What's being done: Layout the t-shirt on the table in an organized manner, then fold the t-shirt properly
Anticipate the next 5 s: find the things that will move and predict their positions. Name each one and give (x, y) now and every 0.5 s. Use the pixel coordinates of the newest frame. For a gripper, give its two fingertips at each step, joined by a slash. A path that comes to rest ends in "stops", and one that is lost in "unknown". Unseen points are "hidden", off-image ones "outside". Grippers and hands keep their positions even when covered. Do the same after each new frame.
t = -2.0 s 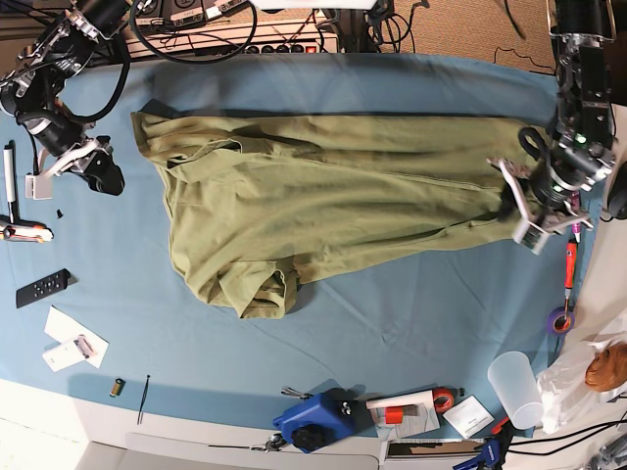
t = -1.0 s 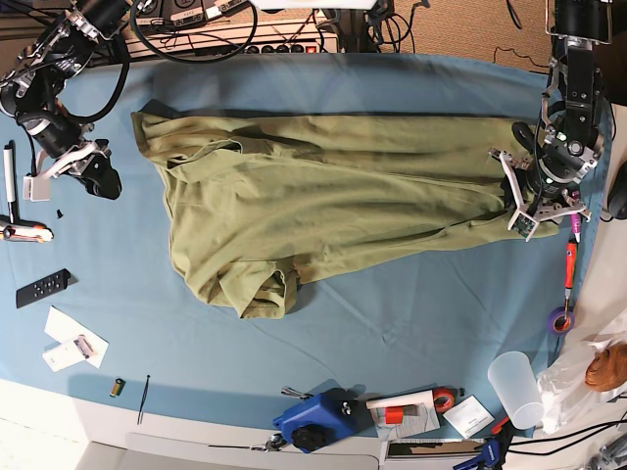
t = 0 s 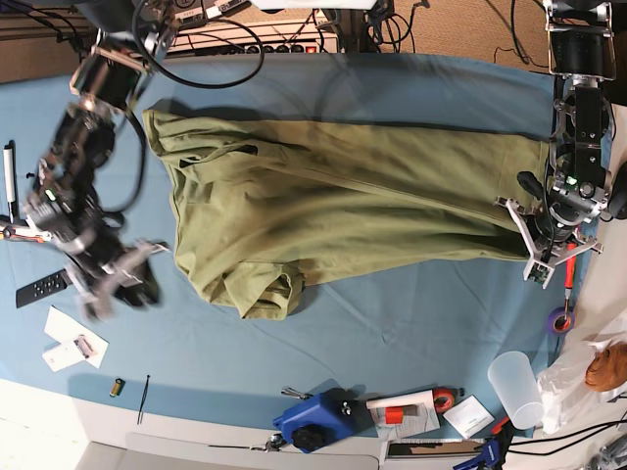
robot's left gripper: (534, 262)/(532, 261) (544, 256)/(542, 256) (541, 257)/(540, 257) (535, 257)/(533, 257) (532, 257)/(530, 257) (530, 257)/(529, 257) (527, 257)/(526, 257) (524, 257)/(523, 256) (524, 257)/(522, 256) (528, 251)/(526, 250) (524, 283)/(522, 282)
robot's right gripper: (161, 289)/(149, 293) (224, 291)/(207, 300) (268, 287)/(251, 297) (238, 287)/(237, 287) (214, 283)/(213, 283) (210, 302)/(189, 310) (259, 278)/(241, 286) (266, 274)/(265, 275) (231, 298)/(229, 299) (228, 264)/(226, 265) (224, 276)/(221, 277)

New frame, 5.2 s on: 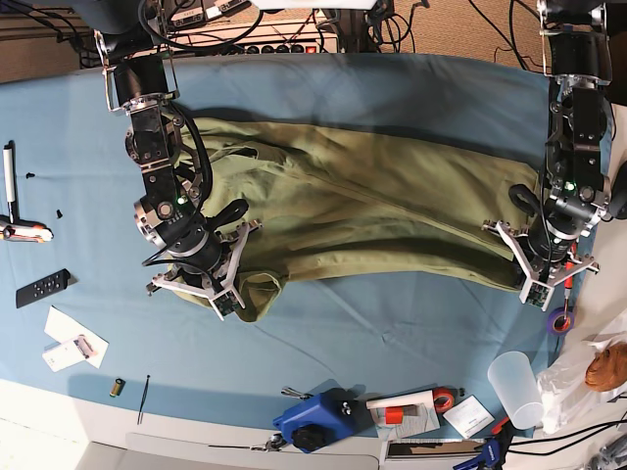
olive green t-shirt: (336, 209) (338, 209) (338, 209) (339, 209) (340, 209) (342, 211) (344, 208) (344, 196) (344, 186) (345, 180) (347, 181)
robot's left gripper: (525, 292)/(523, 291) (545, 280)/(526, 274) (535, 284)/(515, 270) (544, 272)/(524, 258) (538, 278)/(522, 269) (539, 298)/(538, 297) (550, 278)/(548, 277) (545, 238)/(544, 238) (555, 205)/(554, 205) (549, 192)/(535, 188) (585, 230)/(565, 226)
robot's right gripper: (224, 276)/(222, 277) (224, 275)/(222, 276) (224, 275)/(222, 276) (224, 275)/(222, 276) (224, 275)/(222, 276) (224, 275)/(222, 276) (220, 270)/(218, 272) (208, 234)/(206, 235) (201, 191)/(199, 192) (213, 176)/(211, 177) (226, 180)/(209, 188)

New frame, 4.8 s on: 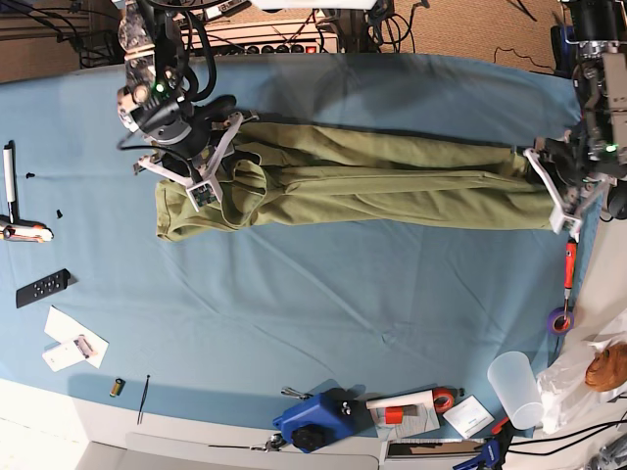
robot's left gripper: (552, 193)/(532, 189) outside/(612, 228) (623, 220)/(603, 219) (623, 220)/(603, 219) (622, 216)/(602, 215) (621, 214)/(601, 213) (621, 214)/(601, 213) (621, 214)/(601, 213) (621, 214)/(601, 213) (620, 214)/(601, 213) (603, 210)/(584, 209)
robot's right gripper: (225, 158)/(209, 165) (214, 200)/(196, 207) (219, 193)/(204, 199) (216, 171)/(216, 172) (206, 153)/(205, 154) (216, 175)/(194, 186) (221, 180)/(201, 189) (238, 166)/(218, 176) (222, 165)/(219, 166) (209, 160)/(206, 162) (192, 152)/(190, 153)

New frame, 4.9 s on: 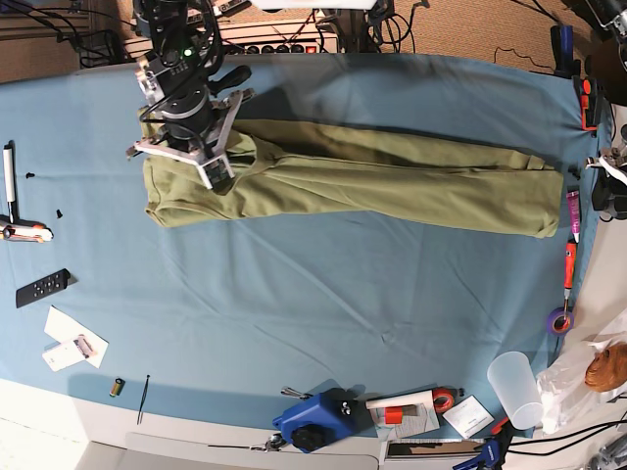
olive green t-shirt: (338, 176) (329, 175) (334, 176) (336, 176) (336, 176) (335, 177) (334, 177) (332, 177) (345, 181) (353, 182) (332, 181)
robot's left gripper: (618, 213)/(599, 213) (534, 210)/(515, 204) (534, 221)/(515, 221) (538, 215)/(519, 215) (582, 225)/(548, 226) (562, 203)/(532, 206) (528, 201)/(505, 203) (514, 203)/(511, 203) (555, 220)/(552, 220) (532, 225)/(530, 224) (477, 210)/(474, 208)
robot's right gripper: (200, 147)/(197, 148) (190, 153)/(188, 155) (205, 146)/(196, 151) (199, 156)/(189, 161) (208, 152)/(186, 163) (207, 153)/(185, 164) (208, 154)/(185, 165) (205, 155)/(182, 166) (208, 187)/(185, 198) (203, 208)/(178, 217) (180, 215)/(155, 220)

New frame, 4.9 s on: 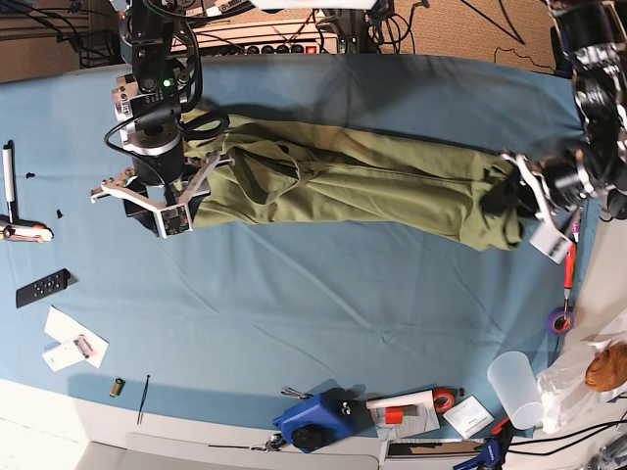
olive green t-shirt: (335, 181) (319, 178) (309, 176) stops
robot's left gripper: (489, 215)/(486, 214) (402, 187)/(399, 185) (341, 194)/(338, 192) (325, 214)/(302, 190) (347, 197)/(343, 193) (319, 185)/(315, 181) (381, 195)/(376, 192) (382, 194)/(377, 190) (382, 194)/(377, 190) (381, 196)/(376, 192) (379, 186)/(375, 183)
robot's right gripper: (185, 213)/(160, 220) (166, 217)/(141, 222) (114, 214)/(89, 214) (114, 214)/(89, 213) (119, 214)/(94, 214) (159, 215)/(135, 220) (139, 221)/(116, 224) (164, 159)/(151, 160) (200, 155)/(189, 157) (198, 153)/(183, 157) (189, 160)/(170, 163)

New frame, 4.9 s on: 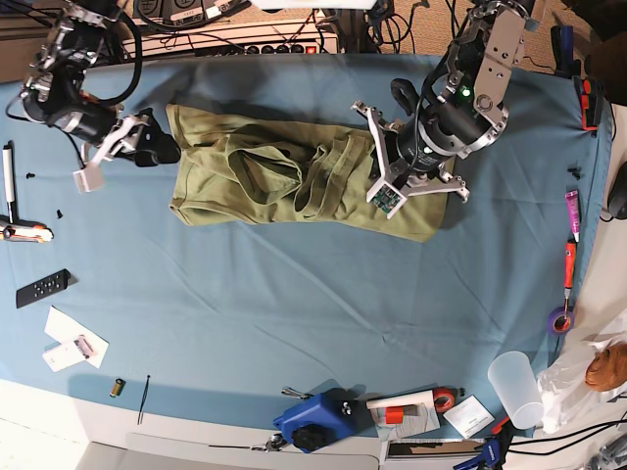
olive green t-shirt: (305, 175) (306, 175) (292, 177) (249, 184) (213, 190) (230, 192) (253, 191) (262, 189) (267, 185) (270, 181) (271, 180)
robot's left gripper: (380, 189)/(375, 185) (378, 186)/(374, 182) (378, 186)/(373, 183) (374, 184)/(369, 181) (391, 185)/(386, 182) (465, 204)/(460, 202) (520, 215)/(515, 214) (520, 215)/(515, 214) (520, 215)/(515, 214) (521, 215)/(515, 215) (435, 221)/(434, 221)
robot's right gripper: (181, 149)/(163, 153) (201, 159)/(181, 161) (227, 153)/(208, 155) (170, 173)/(167, 173) (112, 196)/(109, 196) (153, 190)/(150, 191) (235, 186)/(232, 189) (279, 178)/(276, 181) (316, 162)/(304, 175) (330, 193)/(318, 208) (213, 219)/(213, 219)

